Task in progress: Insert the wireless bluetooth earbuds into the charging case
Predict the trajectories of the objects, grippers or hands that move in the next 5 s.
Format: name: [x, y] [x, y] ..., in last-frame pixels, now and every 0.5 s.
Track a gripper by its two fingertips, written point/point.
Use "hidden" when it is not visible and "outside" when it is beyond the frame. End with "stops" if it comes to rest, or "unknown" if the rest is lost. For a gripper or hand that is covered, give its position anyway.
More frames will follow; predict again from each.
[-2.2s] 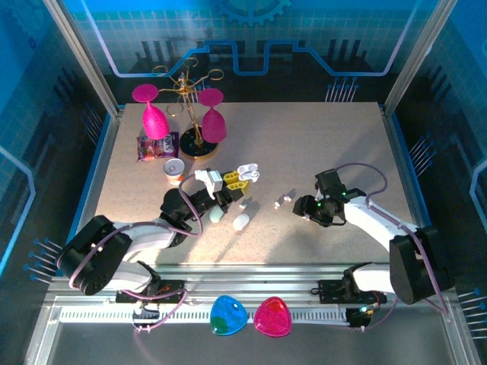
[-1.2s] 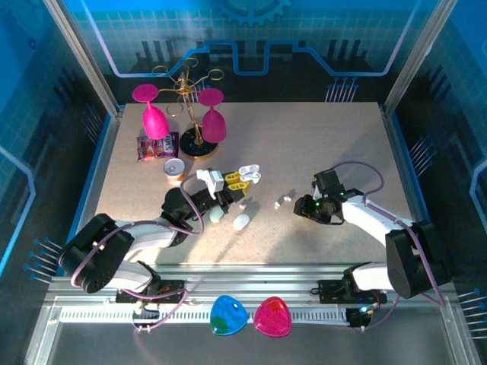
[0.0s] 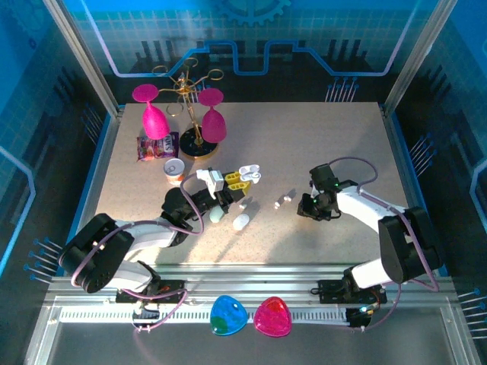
white rectangular charging case: [250, 174] [252, 177] [255, 180] [256, 183] [258, 186] [259, 187] [259, 188] [259, 190] [259, 191] [259, 187] [258, 183]
robot's left gripper: [247, 177]/[249, 181] [248, 181]/[250, 185] [252, 183]/[254, 187] [253, 184]/[255, 188] [255, 188]/[256, 192] [255, 188]/[256, 192] [257, 190]/[258, 194] [258, 193]/[259, 197] [259, 193]/[260, 198] [256, 187]/[258, 191] [256, 186]/[257, 190]
robot's right gripper: [301, 213]/[306, 215] [295, 217]/[300, 218] [282, 205]/[287, 206] [266, 199]/[270, 200] [259, 195]/[264, 196] [259, 196]/[264, 196] [259, 196]/[264, 197] [258, 196]/[264, 197] [255, 195]/[264, 197] [261, 186]/[281, 185] [260, 186]/[282, 185]

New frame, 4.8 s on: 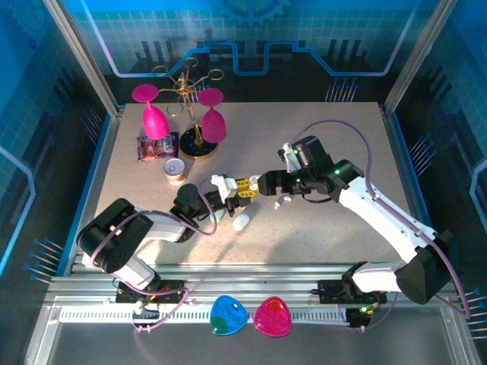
white rectangular charging case: [258, 183] [257, 183] [259, 189] [259, 189] [258, 190] [257, 191] [256, 194] [257, 176] [258, 159] stops
robot's left gripper: [256, 186]/[257, 190] [256, 186]/[257, 190] [257, 190]/[258, 194] [255, 188]/[256, 193] [253, 184]/[254, 187] [255, 190]/[255, 194] [256, 184]/[253, 200] [235, 175]/[248, 196] [222, 177]/[241, 193] [220, 183]/[238, 200] [230, 201]/[247, 222]
robot's right gripper: [261, 187]/[283, 185] [259, 186]/[281, 185] [261, 175]/[282, 175] [259, 177]/[279, 178] [264, 191]/[277, 178] [261, 201]/[264, 190] [261, 197]/[263, 193] [269, 174]/[271, 173] [261, 159]/[263, 160] [261, 154]/[270, 159] [274, 160]/[289, 161]

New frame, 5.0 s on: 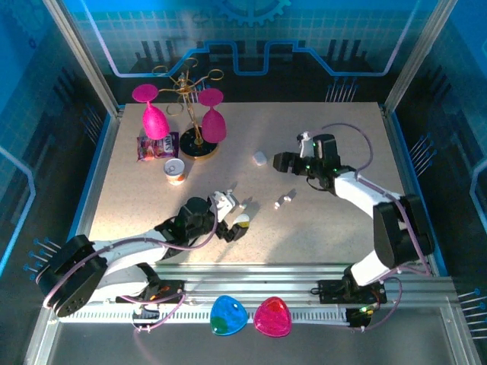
white oval charging case: [241, 222] [241, 222] [241, 222] [248, 217] [260, 206] [271, 197] [272, 193] [273, 184] stops
robot's left gripper: [230, 201]/[247, 222] [231, 217]/[244, 232] [234, 219]/[243, 230] [241, 217]/[246, 224] [258, 204]/[261, 213] [269, 196]/[272, 206] [266, 188]/[273, 207] [268, 180]/[275, 199] [270, 179]/[276, 194] [272, 179]/[276, 190] [271, 179]/[275, 188]
robot's right gripper: [274, 160]/[289, 162] [282, 169]/[298, 168] [284, 173]/[300, 172] [287, 173]/[306, 172] [289, 182]/[300, 188] [276, 198]/[280, 201] [276, 195]/[278, 197] [281, 184]/[280, 187] [281, 183]/[281, 185] [282, 183]/[281, 186] [286, 181]/[284, 190]

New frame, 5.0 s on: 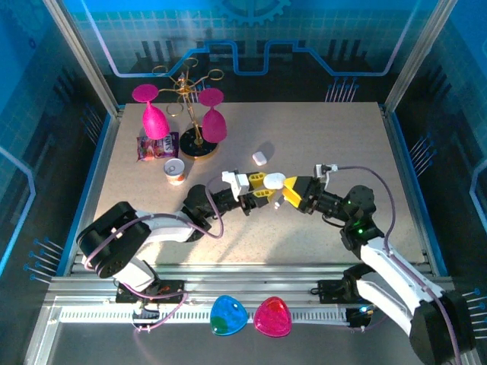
white oval charging case: [275, 181] [259, 182] [259, 189] [258, 189] [257, 189] [252, 188] stops
robot's left gripper: [271, 179]/[275, 188] [257, 181]/[259, 189] [258, 188]/[258, 196] [257, 188]/[257, 196] [256, 191]/[256, 199] [249, 189]/[251, 197] stops
robot's right gripper: [286, 181]/[284, 190] [277, 189]/[289, 174] [263, 194]/[276, 173] [265, 188]/[279, 168] [269, 183]/[287, 161] [293, 180]/[315, 175] [285, 200]/[296, 201] [272, 198]/[282, 199] [269, 197]/[278, 198] [270, 197]/[279, 198] [271, 202]/[280, 203]

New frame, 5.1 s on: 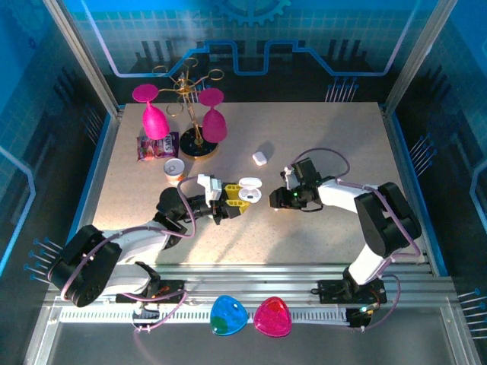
white oval charging case: [250, 191] [250, 191] [250, 191] [250, 191] [250, 191] [250, 191] [250, 190] [252, 187] [253, 181] hidden hidden
robot's left gripper: [248, 192]/[249, 200] [248, 192]/[249, 200] [248, 192]/[249, 200] [248, 192]/[249, 200] [248, 192]/[249, 200] [248, 192]/[249, 200] [248, 191]/[249, 199] [248, 189]/[251, 197] [250, 183]/[253, 190] stops
robot's right gripper: [271, 203]/[280, 204] [271, 205]/[278, 205] [272, 207]/[276, 207] [272, 207]/[276, 207] [273, 206]/[276, 207] [288, 201]/[292, 201] [296, 195]/[300, 195] [299, 196]/[302, 196] [281, 187]/[284, 187] [255, 182]/[259, 181] [251, 182]/[254, 182]

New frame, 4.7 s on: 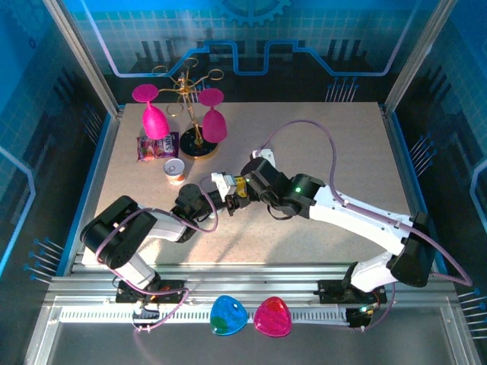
white oval charging case: hidden hidden [252, 178] [247, 179] [245, 184] [245, 189] stops
small white earbud: hidden hidden [248, 182] [244, 184] [240, 189] [241, 193] stops
robot's left gripper: [252, 182]/[256, 190] [252, 182]/[256, 189] [251, 180]/[255, 187] [243, 182]/[247, 189] [241, 185]/[245, 193] [242, 191]/[245, 199] stops
robot's right gripper: [252, 182]/[256, 181] [250, 183]/[254, 182] [251, 183]/[265, 180] [291, 182]/[305, 183] [283, 192]/[295, 192] [273, 189]/[284, 190] [279, 198]/[289, 199] [280, 201]/[293, 201] [278, 210]/[290, 211] [284, 203]/[296, 204] [285, 201]/[295, 203]

